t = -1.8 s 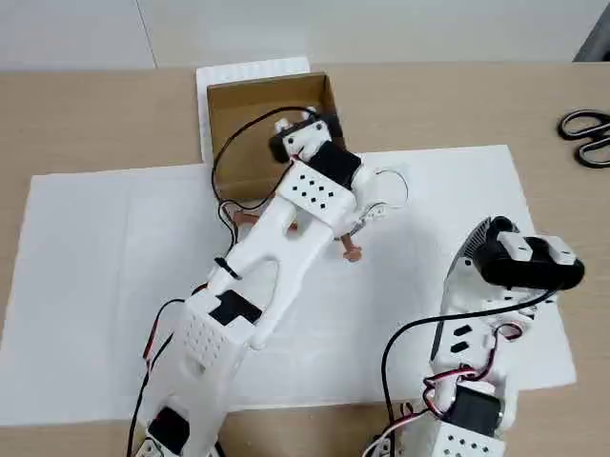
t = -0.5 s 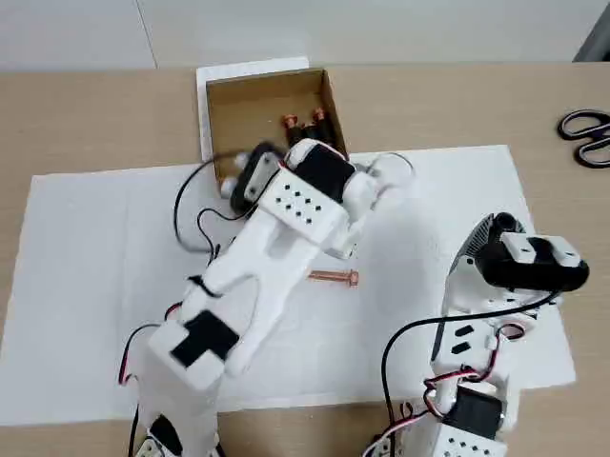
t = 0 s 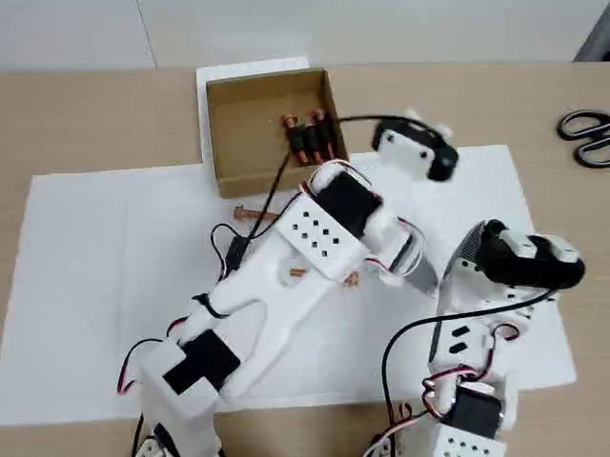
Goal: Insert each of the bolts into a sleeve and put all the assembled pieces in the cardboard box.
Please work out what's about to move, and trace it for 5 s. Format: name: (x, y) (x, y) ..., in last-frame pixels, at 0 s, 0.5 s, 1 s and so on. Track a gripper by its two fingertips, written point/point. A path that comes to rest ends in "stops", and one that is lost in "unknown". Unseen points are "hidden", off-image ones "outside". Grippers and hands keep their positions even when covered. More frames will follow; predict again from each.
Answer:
black sleeve: (495, 230) (506, 231) (496, 228) (493, 229) (492, 230) (486, 232) (480, 232) (479, 232) (479, 232) (477, 232) (472, 230)
left gripper: (386, 238)/(437, 295) (357, 243)/(395, 308) (319, 242)/(326, 324) (324, 244)/(329, 308) (326, 248)/(327, 303) (332, 252)/(331, 288) (341, 258)/(340, 277) (345, 264)/(344, 282) (341, 267)/(340, 291) (333, 267)/(331, 293) (337, 268)/(335, 290)
right gripper: (481, 224)/(506, 228) (494, 224)/(518, 230) (483, 221)/(507, 227) (479, 223)/(504, 228) (479, 223)/(503, 229) (474, 225)/(497, 231) (468, 225)/(492, 231) (467, 226)/(491, 231) (467, 226)/(491, 231) (465, 225)/(489, 231) (459, 225)/(483, 229)

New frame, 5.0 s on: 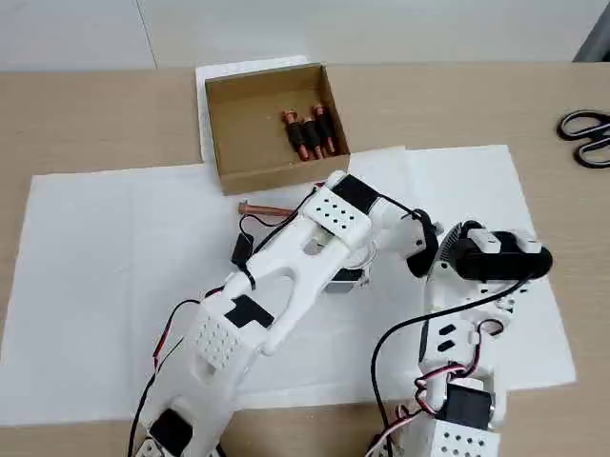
copper bolt: hidden hidden hidden (330, 129) (299, 88) (311, 44) (318, 46) (349, 35) (347, 43) (284, 90) (242, 150)
black sleeve: (472, 230) (468, 230) (480, 222) (462, 228) (460, 214) (365, 200) (344, 189) (339, 184) (351, 180) (338, 182) (314, 194)
left gripper: (337, 268)/(335, 290) (341, 270)/(340, 288) (353, 271)/(354, 286) (322, 125)/(335, 134) (297, 73)/(326, 74) (298, 45)/(331, 45) (310, 41)/(337, 42) (339, 30)/(363, 33) (340, 38)/(364, 40) (274, 85)/(303, 87) (229, 147)/(259, 151)
right gripper: (459, 225)/(483, 229) (456, 225)/(479, 228) (466, 214)/(494, 219) (449, 220)/(474, 224) (448, 208)/(474, 212) (355, 202)/(380, 194) (334, 191)/(358, 183) (326, 185)/(350, 175) (341, 181)/(365, 174) (328, 184)/(352, 176) (305, 199)/(327, 189)

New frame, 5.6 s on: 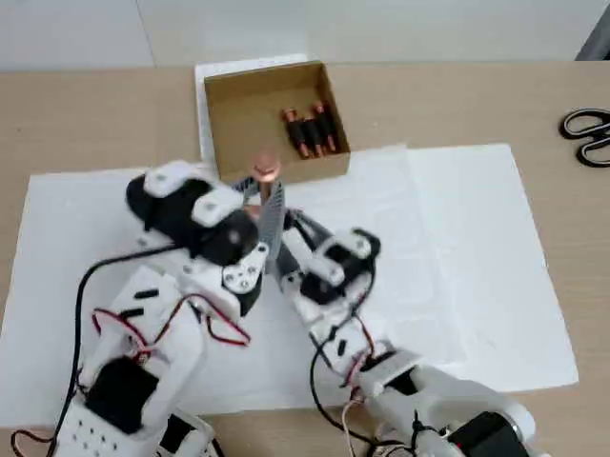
copper bolt: (266, 183) (265, 200) (260, 206) (282, 220) (294, 227) (293, 223) (302, 230) (303, 232) (302, 233) (302, 235) (306, 243)
black sleeve: (285, 218) (274, 228) (295, 247) (299, 244) (308, 241) (312, 234) (298, 245) (295, 248) (295, 248) (295, 249) (296, 255)
left gripper: (254, 179)/(280, 184) (255, 194)/(279, 198) (250, 198)/(275, 201) (271, 214)/(297, 220) (283, 221)/(309, 228) (280, 216)/(309, 220) (290, 223)/(317, 230) (291, 224)/(318, 232) (292, 225)/(317, 235) (293, 227)/(316, 239) (297, 234)/(319, 248)
right gripper: (274, 224)/(295, 211) (265, 234)/(284, 222) (284, 250)/(306, 236) (289, 250)/(311, 237) (297, 247)/(317, 232) (301, 239)/(321, 223) (288, 248)/(311, 231) (285, 250)/(308, 233) (285, 251)/(308, 234) (284, 252)/(308, 235) (287, 259)/(310, 241)

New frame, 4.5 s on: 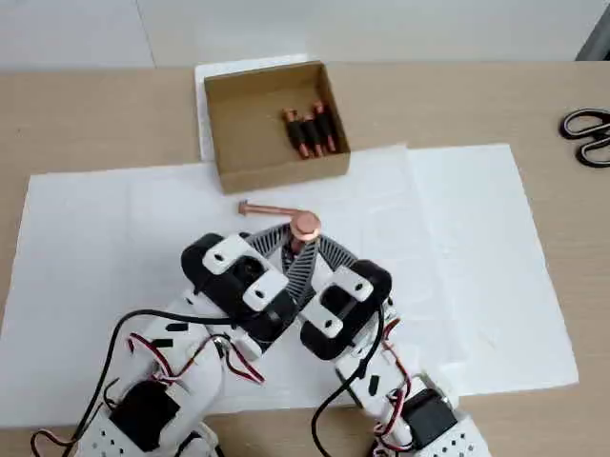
copper bolt: (302, 235) (306, 243) (305, 249) (303, 256) (320, 250) (377, 229) hidden hidden hidden hidden hidden
black sleeve: (295, 249) (296, 255) (299, 257) (302, 258) (319, 253) (376, 231) hidden hidden hidden hidden hidden
left gripper: (293, 227)/(316, 239) (297, 234)/(319, 248) (297, 236)/(320, 255) (296, 232)/(324, 253) (279, 217)/(310, 233) (240, 213)/(247, 213) (249, 238)/(256, 240) (256, 244)/(264, 246) (263, 250)/(271, 253) (271, 256)/(278, 259) (272, 258)/(280, 261)
right gripper: (284, 252)/(308, 235) (287, 259)/(310, 241) (288, 260)/(311, 241) (290, 260)/(312, 240) (308, 253)/(330, 236) (361, 208)/(384, 202) (346, 134)/(367, 128) (322, 139)/(342, 132) (298, 144)/(317, 137) (274, 149)/(293, 142) (277, 152)/(295, 145)

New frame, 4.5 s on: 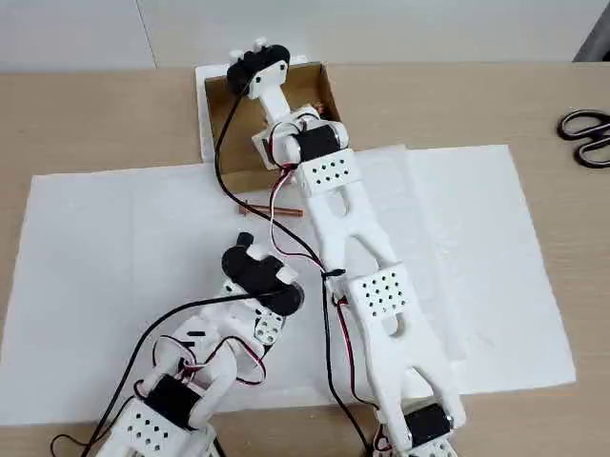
left gripper: (271, 256)/(278, 259) (272, 258)/(280, 261) (274, 259)/(282, 262) (275, 261)/(283, 264) (276, 262)/(284, 265) (276, 262)/(284, 265) (264, 256)/(272, 259) (249, 248)/(256, 251) (228, 256)/(236, 258) (211, 269)/(220, 269) (217, 285)/(226, 286)
right gripper: (274, 149)/(293, 142) (277, 152)/(295, 145) (279, 155)/(297, 148) (279, 157)/(298, 150) (273, 152)/(332, 109) (282, 136)/(356, 85) (344, 111)/(395, 82) (417, 84)/(438, 83) (396, 187)/(413, 185) (379, 274)/(391, 272) (351, 281)/(363, 277)

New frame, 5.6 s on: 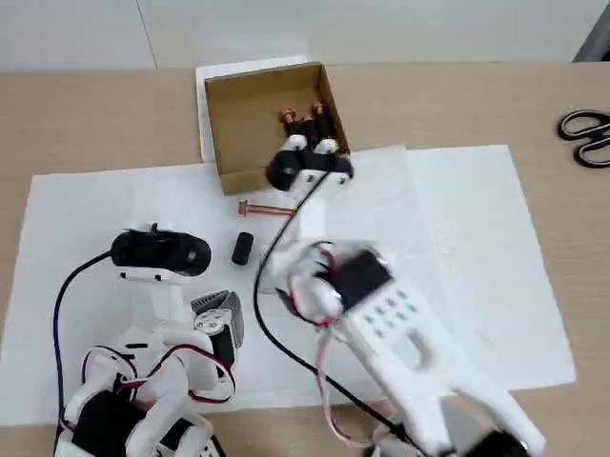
black sleeve: (242, 248) hidden hidden hidden hidden hidden hidden hidden (241, 250) (246, 250) (264, 250)
left gripper: (225, 292)/(234, 293) (160, 268)/(170, 268) (135, 264)/(145, 264) (120, 261)/(130, 261) stops
right gripper: (273, 274)/(289, 267) (234, 243)/(260, 231) (229, 243)/(262, 236) (221, 242)/(260, 238) (219, 242)/(257, 239) (227, 243)/(259, 241) (226, 243)/(257, 242) (226, 244)/(254, 243) (230, 245)/(254, 244) (235, 245)/(257, 244) (253, 246)/(274, 242)

